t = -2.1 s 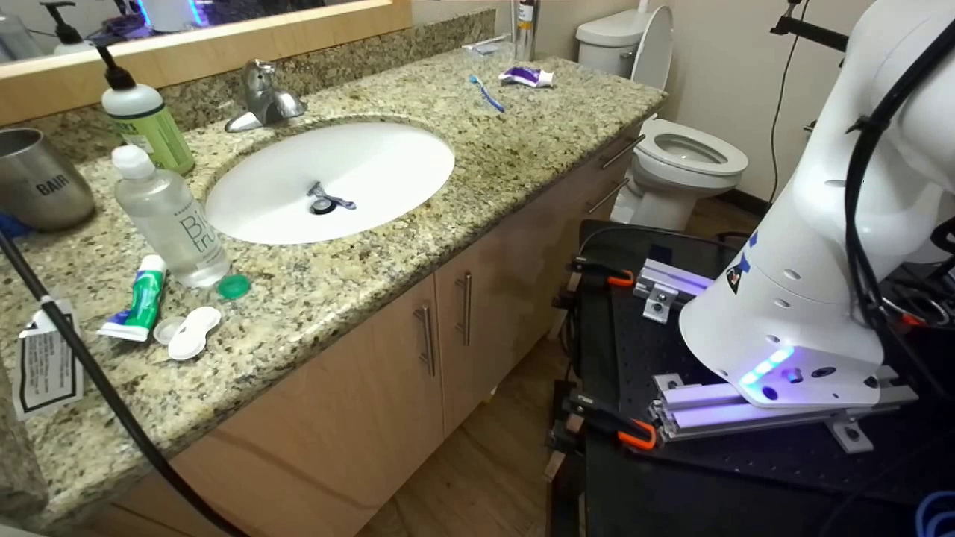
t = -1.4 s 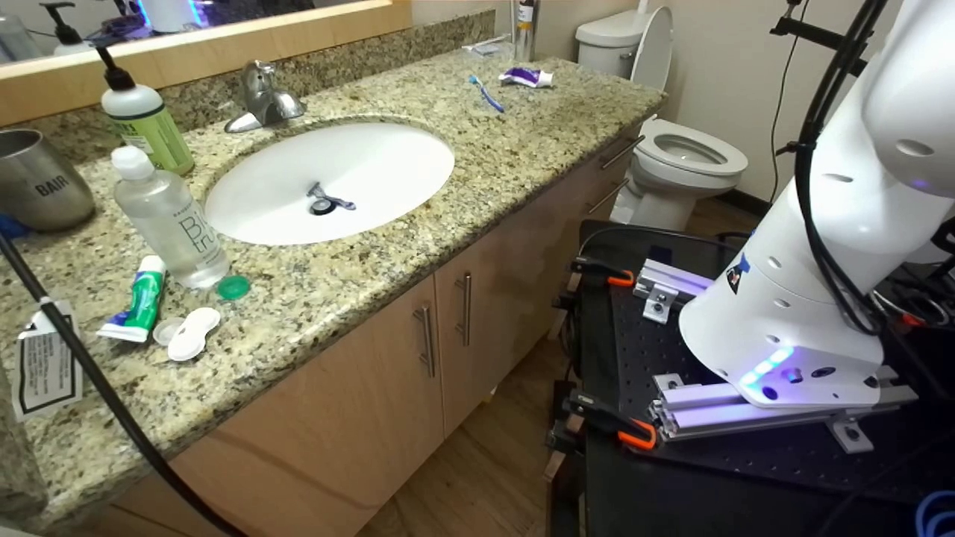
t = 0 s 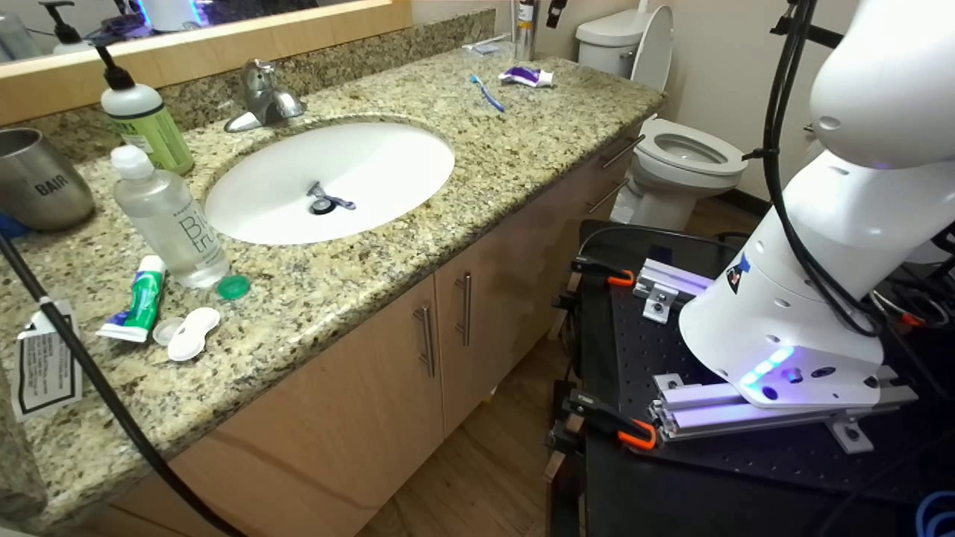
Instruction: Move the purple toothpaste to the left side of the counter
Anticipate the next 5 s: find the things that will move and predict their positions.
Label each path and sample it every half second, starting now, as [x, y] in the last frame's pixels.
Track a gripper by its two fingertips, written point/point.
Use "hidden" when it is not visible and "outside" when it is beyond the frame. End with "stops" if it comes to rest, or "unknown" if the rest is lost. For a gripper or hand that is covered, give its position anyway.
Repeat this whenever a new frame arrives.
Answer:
purple toothpaste tube: [525, 78] [525, 78] [525, 78] [525, 78] [524, 80] [523, 81] [523, 70] [549, 42] [557, 35] [537, 50] [513, 82]
gripper: [554, 15]/[554, 28] [552, 24]/[551, 36] [551, 53]/[550, 69] [532, 73]/[529, 87] [527, 80]/[524, 92] [525, 85]/[523, 90] [523, 80]/[523, 81] [557, 48]/[559, 49] [565, 49]/[567, 50] [531, 48]/[534, 50] [514, 82]/[518, 84]

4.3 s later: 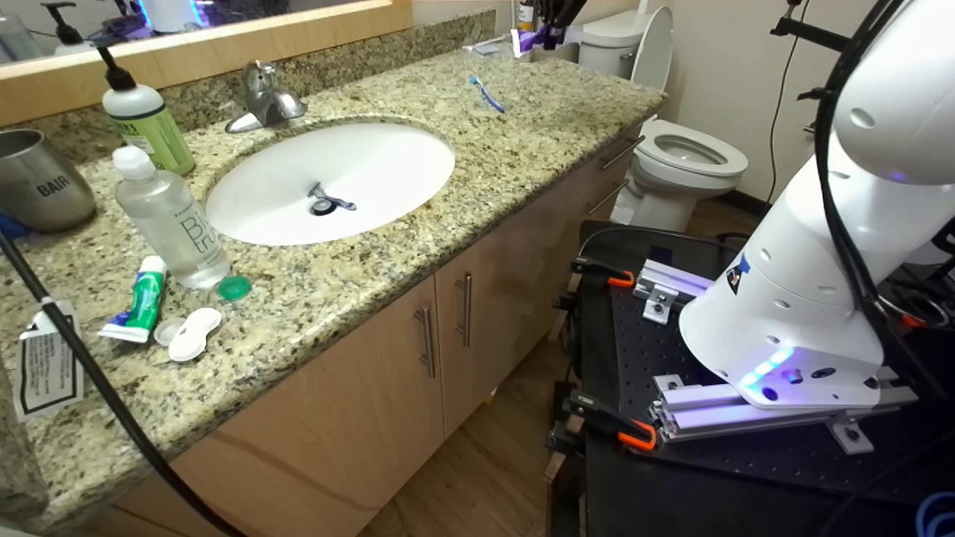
purple toothpaste tube: [545, 39] [521, 71] [513, 97] [458, 94] [370, 72] hidden hidden hidden hidden hidden hidden
gripper: [546, 47]/[548, 48] [517, 70]/[521, 72] [515, 85]/[520, 87] [466, 115]/[472, 117] [359, 71]/[367, 77] [321, 60]/[328, 67] outside outside/[97, 0] outside [57, 4]/[62, 10] [121, 91]/[125, 95]

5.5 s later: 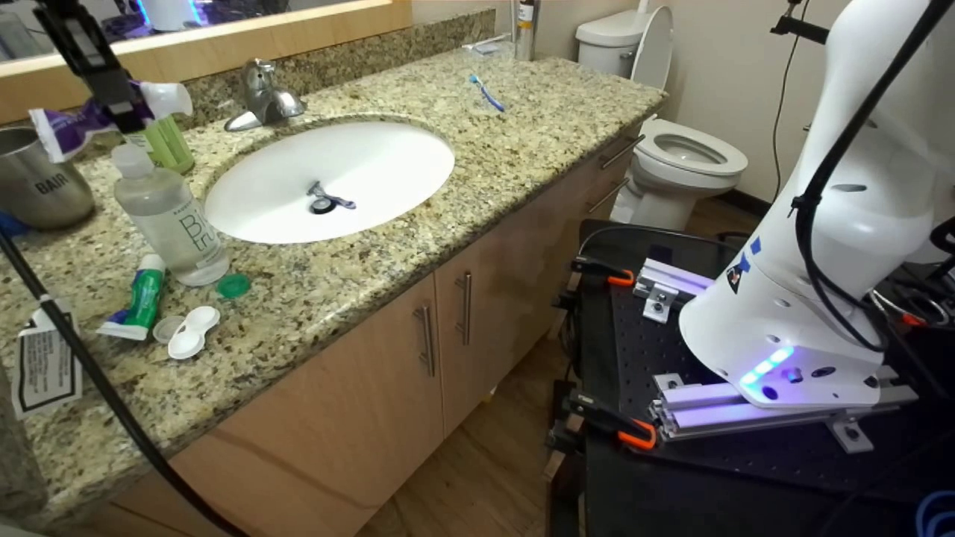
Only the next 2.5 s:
purple toothpaste tube: [109, 116] [111, 170] [110, 192] [110, 201] [112, 212] [113, 221]
gripper: [129, 122]/[132, 125] [136, 181]/[138, 185] [124, 195]/[126, 200] [124, 196]/[125, 201] [100, 172]/[101, 206] [31, 44]/[1, 94]

